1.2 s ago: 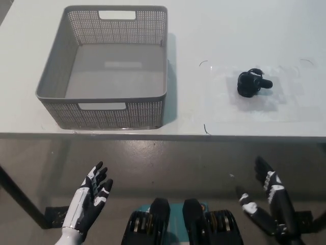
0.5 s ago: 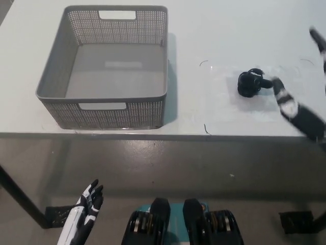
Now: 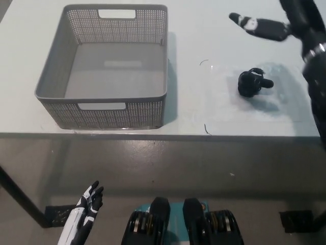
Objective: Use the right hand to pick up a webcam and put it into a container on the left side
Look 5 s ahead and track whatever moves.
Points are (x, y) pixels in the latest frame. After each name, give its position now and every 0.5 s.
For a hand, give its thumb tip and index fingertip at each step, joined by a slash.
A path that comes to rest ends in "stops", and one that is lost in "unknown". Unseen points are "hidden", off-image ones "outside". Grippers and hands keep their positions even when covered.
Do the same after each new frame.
black webcam: (253, 83) (253, 83) (253, 83) (253, 83) (253, 83) (256, 82) (251, 38) (247, 4) hidden (108, 38) (119, 65)
left robot hand: (100, 197)/(97, 182) (101, 199)/(99, 183) (103, 199)/(100, 184) (102, 199)/(100, 183) (101, 195)/(98, 179) (99, 190)/(96, 174) (99, 189)/(96, 174) (100, 191)/(97, 176) (108, 197)/(103, 182) (120, 204)/(113, 186) (127, 204)/(118, 184)
right robot hand: (231, 16)/(265, 0) (226, 34)/(244, 5) (233, 64)/(247, 36) (232, 87)/(245, 62) (239, 96)/(246, 70) (244, 89)/(247, 71) (240, 40)/(242, 30) (235, 5)/(238, 0) outside (97, 43)/(96, 19) (107, 69)/(109, 48)

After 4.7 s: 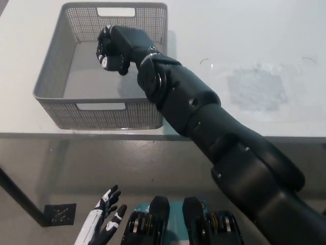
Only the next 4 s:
black webcam: (112, 52) (124, 73) (128, 88) stops
left robot hand: (125, 206)/(117, 186) (128, 203)/(120, 182) (130, 201)/(122, 178) (133, 203)/(123, 180) (132, 203)/(123, 181) (114, 193)/(116, 176) (101, 170)/(106, 154) (93, 159)/(98, 141) (93, 160)/(99, 143)
right robot hand: (100, 57)/(101, 35) (112, 78)/(114, 57) (119, 91)/(122, 54) (114, 36)/(137, 0) (155, 0)/(176, 0) (214, 63)/(244, 20) (277, 171)/(300, 136) (256, 195)/(273, 159) (238, 192)/(256, 152)

